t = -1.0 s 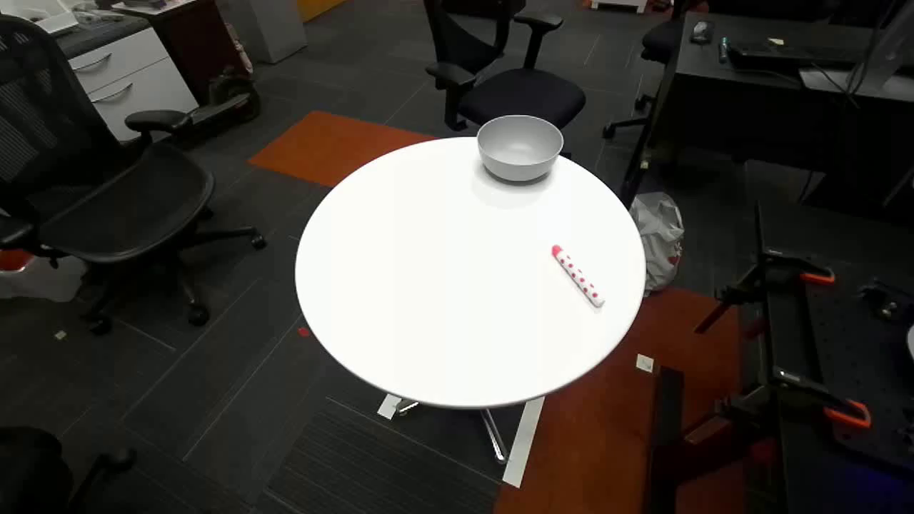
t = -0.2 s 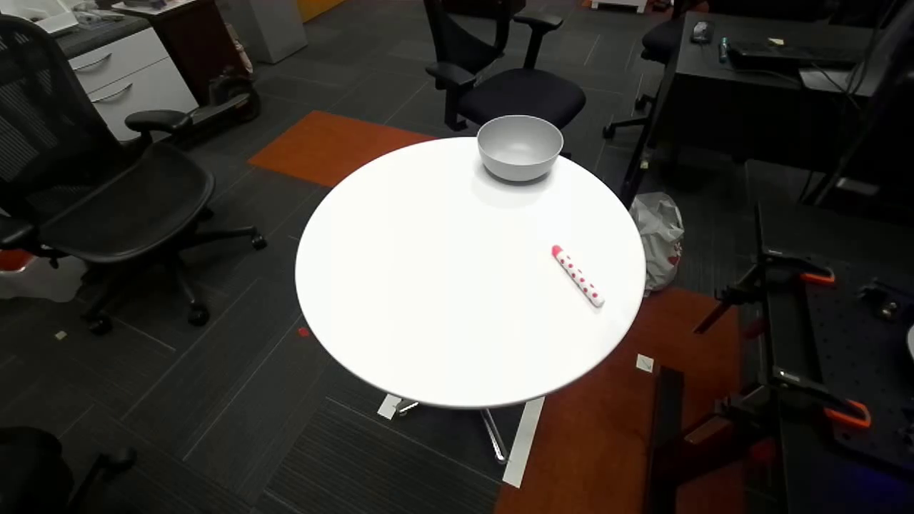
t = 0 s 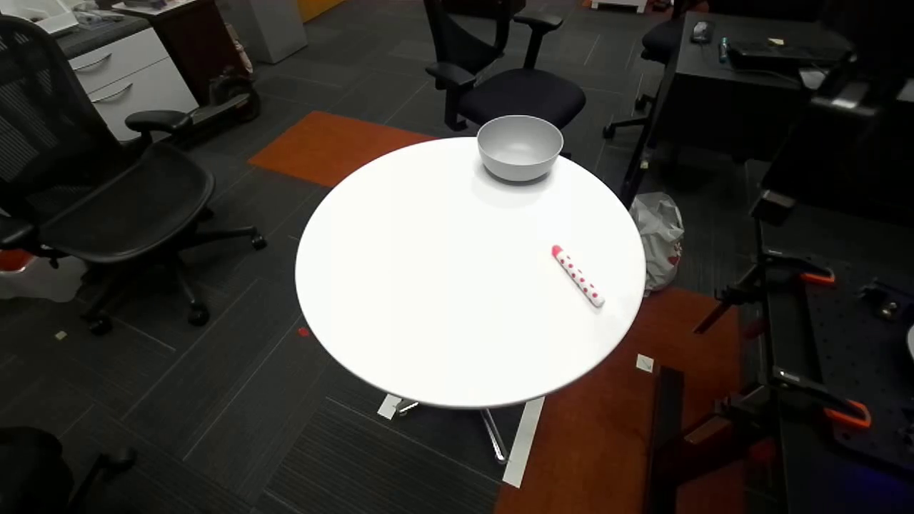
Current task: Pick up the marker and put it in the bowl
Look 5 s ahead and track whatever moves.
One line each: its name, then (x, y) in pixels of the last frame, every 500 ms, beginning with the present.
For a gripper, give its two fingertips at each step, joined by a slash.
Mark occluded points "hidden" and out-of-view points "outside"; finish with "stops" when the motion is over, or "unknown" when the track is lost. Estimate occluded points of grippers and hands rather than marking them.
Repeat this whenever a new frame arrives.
white marker with pink dots: (577, 276) (577, 276) (577, 276) (577, 276) (577, 276) (576, 277) (567, 281) (558, 245) (550, 182) (541, 118) (530, 115)
gripper: (812, 151)/(769, 214) (704, 216)/(648, 252) (651, 234)/(595, 255) (619, 241)/(566, 259) (599, 251)/(548, 266) (583, 262)/(541, 273) (564, 269)/(551, 272) (551, 230)/(540, 232) (557, 133)/(545, 133) (546, 97)/(535, 96) (541, 110)/(530, 111)

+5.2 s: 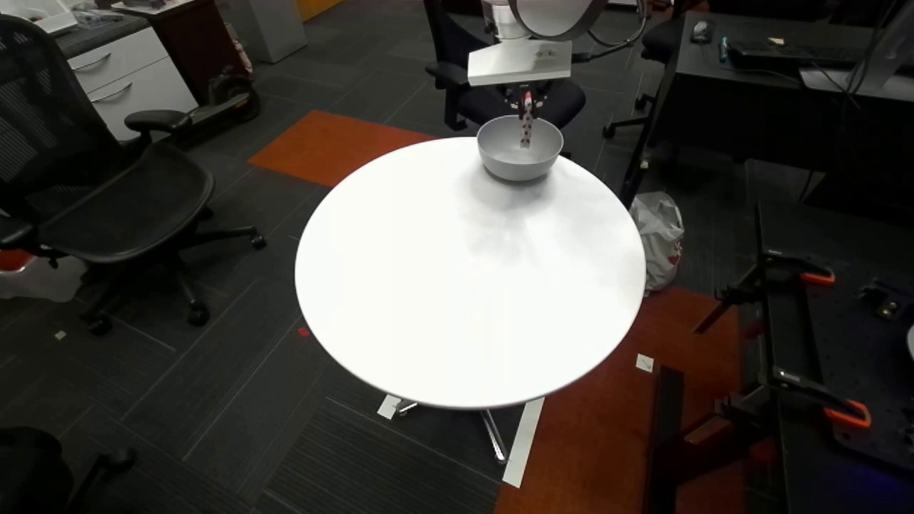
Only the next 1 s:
white marker with pink dots: (526, 120) (519, 128) (517, 156)
gripper: (534, 114)/(523, 114) (527, 111)/(516, 111) (539, 110)/(503, 110)

